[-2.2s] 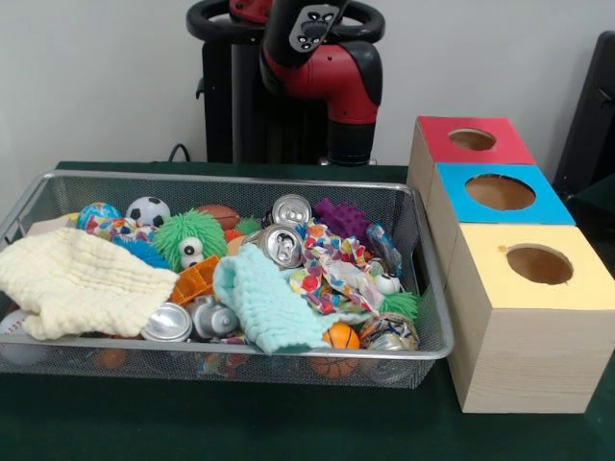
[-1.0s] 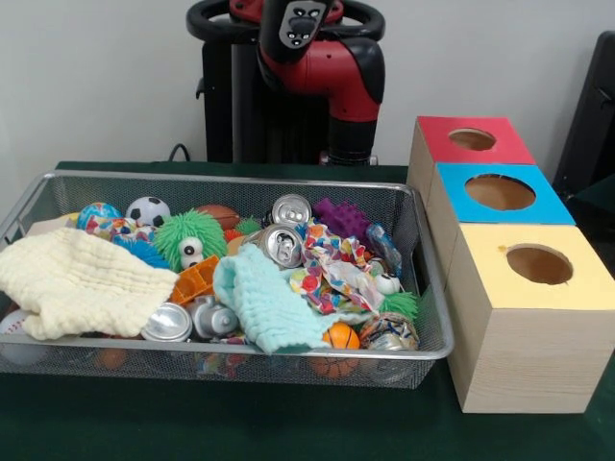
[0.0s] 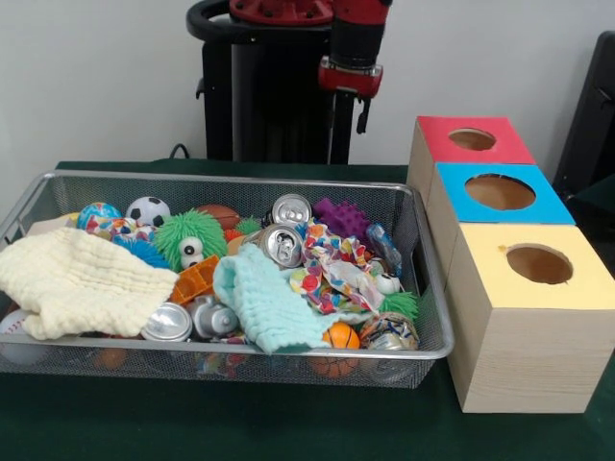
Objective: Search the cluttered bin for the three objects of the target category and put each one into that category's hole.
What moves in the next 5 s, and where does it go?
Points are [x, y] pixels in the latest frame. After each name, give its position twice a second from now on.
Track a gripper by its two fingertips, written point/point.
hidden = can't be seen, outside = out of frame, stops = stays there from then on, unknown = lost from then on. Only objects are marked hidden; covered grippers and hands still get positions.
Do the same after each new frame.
gripper: [353, 130]/[329, 126] [359, 114]/[335, 110] [362, 115]/[338, 110] [363, 120]/[339, 116] [358, 134]/[335, 130] [343, 143]/[319, 139] [321, 155]/[297, 152] [299, 165]/[275, 162] [287, 168]/[263, 165] [259, 173]/[235, 169] [229, 177]/[204, 172]

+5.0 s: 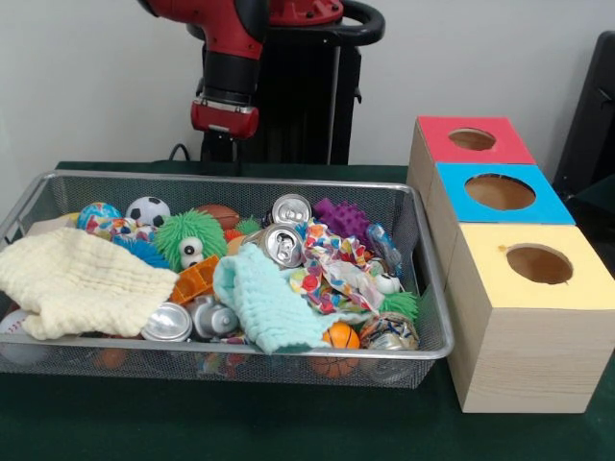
gripper: [232, 178]/[208, 173] [222, 176]/[198, 171] [209, 177]/[185, 172] [202, 178]/[178, 173] [200, 178]/[176, 173] [199, 177]/[175, 172] [200, 178]/[175, 173] [202, 178]/[177, 172] [206, 179]/[180, 172] [207, 176]/[182, 169] [204, 174]/[179, 167]

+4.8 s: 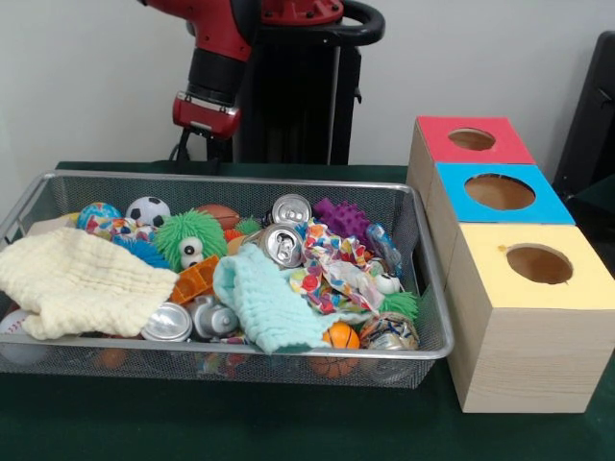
gripper: [205, 175]/[180, 167] [199, 172]/[174, 167] [196, 171]/[171, 168] [190, 169]/[165, 166] [180, 161]/[156, 158] [168, 141]/[147, 136] [168, 128]/[148, 123] [170, 129]/[149, 124] [168, 134]/[146, 128] [168, 130]/[146, 124] [180, 98]/[156, 90]

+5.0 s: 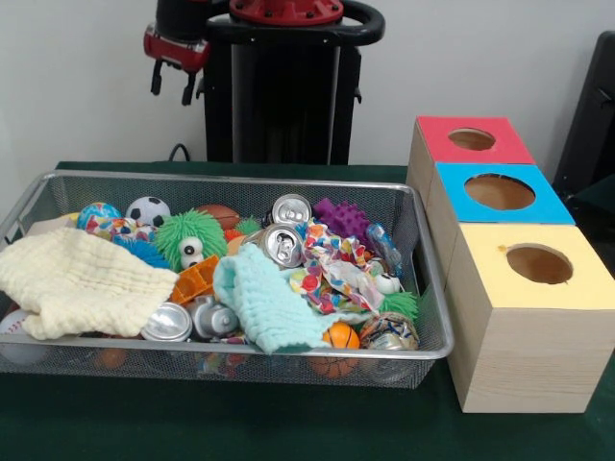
gripper: [179, 99]/[156, 92] [189, 78]/[165, 70] [189, 76]/[166, 67] [196, 81]/[172, 72] [216, 99]/[192, 91] [249, 114]/[224, 107] [287, 123]/[262, 117] [312, 127]/[288, 121] [333, 127]/[309, 122] [343, 128]/[319, 123] [352, 132]/[330, 126]

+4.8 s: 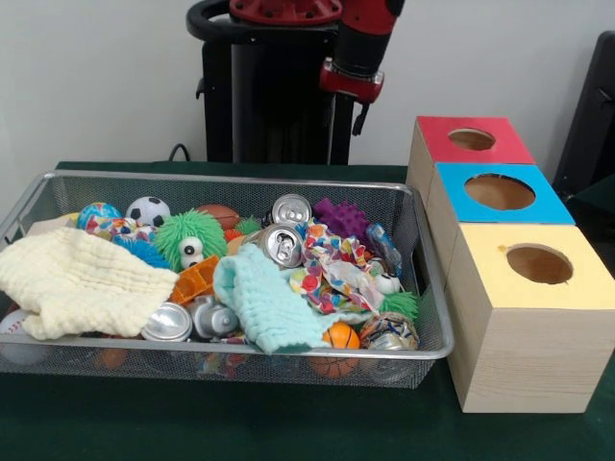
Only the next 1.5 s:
gripper: [346, 130]/[323, 125] [357, 137]/[335, 130] [358, 141]/[336, 134] [349, 149]/[327, 142]

